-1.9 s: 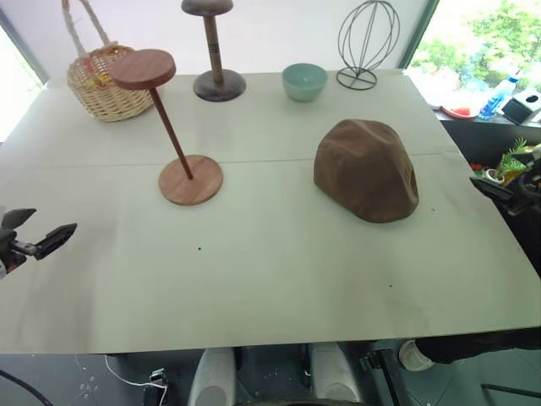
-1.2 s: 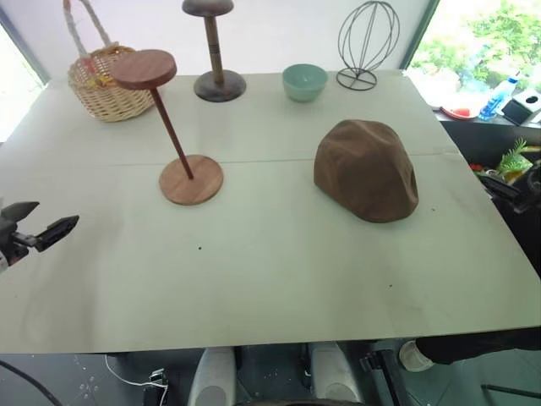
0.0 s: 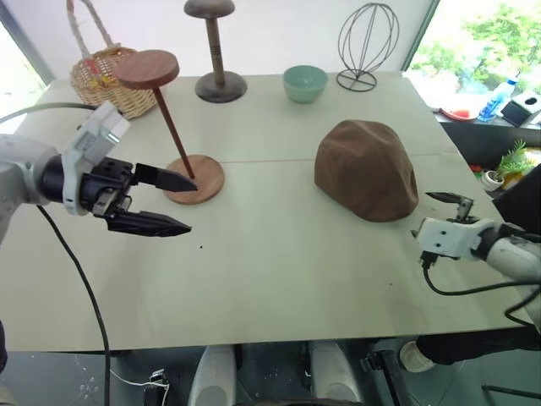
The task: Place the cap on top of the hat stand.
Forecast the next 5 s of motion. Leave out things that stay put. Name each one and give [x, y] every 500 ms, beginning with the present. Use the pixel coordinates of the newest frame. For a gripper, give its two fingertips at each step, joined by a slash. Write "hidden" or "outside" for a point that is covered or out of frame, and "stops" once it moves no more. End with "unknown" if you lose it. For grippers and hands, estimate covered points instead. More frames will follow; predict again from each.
brown flat cap: [366, 170] [357, 168] [345, 163] [344, 157] [326, 49] [179, 19] [127, 66] [143, 91] [152, 92] stops
left gripper: [198, 189]/[192, 228] [201, 184]/[198, 223] [205, 175]/[202, 215] [207, 170]/[206, 209] [150, 135]/[167, 166] [51, 131]/[79, 146] [2, 124]/[33, 134] [28, 108]/[58, 122] [96, 107]/[123, 148] [158, 108]/[172, 165] [183, 109]/[189, 151]
right gripper: [425, 193]/[411, 231] [401, 174]/[389, 211] [367, 173]/[364, 197] [359, 174]/[359, 185] [353, 51]/[354, 60] [224, 8]/[226, 17] [165, 61]/[168, 69] [180, 79]/[181, 127] [289, 102]/[280, 159] [336, 97]/[333, 134] [340, 91]/[336, 121]

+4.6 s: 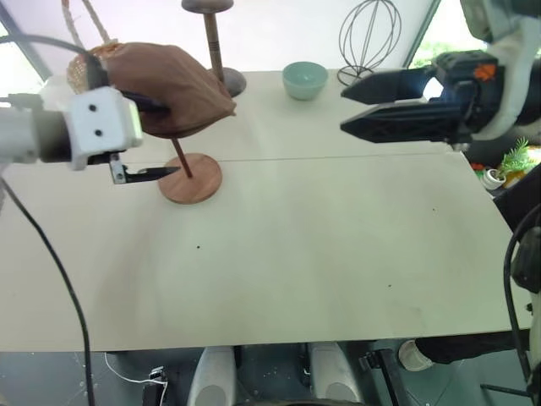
brown flat cap: [158, 90] [154, 89] [150, 89] [152, 76] [130, 88] [147, 99] [156, 101] [158, 99] [158, 103] [154, 97] [145, 85]
left gripper: [170, 108]/[181, 167] [187, 109]/[191, 146] [204, 110]/[202, 125] [178, 78]/[175, 94] [142, 112]/[138, 128] [153, 120]/[157, 150] [152, 116]/[166, 154] [156, 121]/[162, 144] [167, 114]/[166, 126] [168, 122]/[167, 133] [140, 100]/[140, 116]
right gripper: [341, 94]/[340, 127] [340, 90]/[336, 120] [339, 86]/[331, 113] [337, 96]/[330, 121] [340, 103]/[333, 130] [339, 104]/[333, 131] [338, 104]/[333, 134] [336, 105]/[333, 138] stops

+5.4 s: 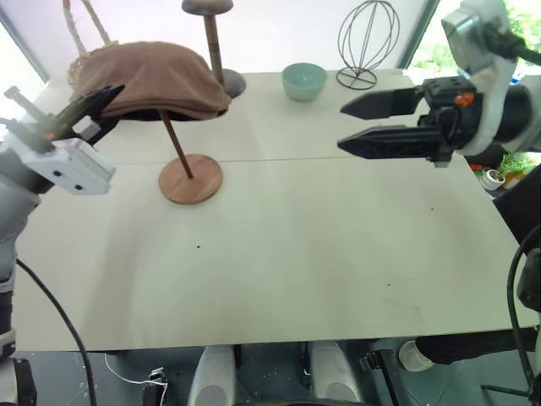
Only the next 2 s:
brown flat cap: [150, 82] [172, 99] [166, 101] [160, 103] [159, 104]
left gripper: [124, 85]/[125, 104] [144, 106]/[138, 120] [114, 115]/[129, 146] [85, 123]/[120, 172] [57, 131]/[104, 185]
right gripper: [340, 111]/[337, 145] [343, 104]/[342, 136] [341, 103]/[341, 133] [340, 101]/[339, 131] [340, 100]/[339, 129]

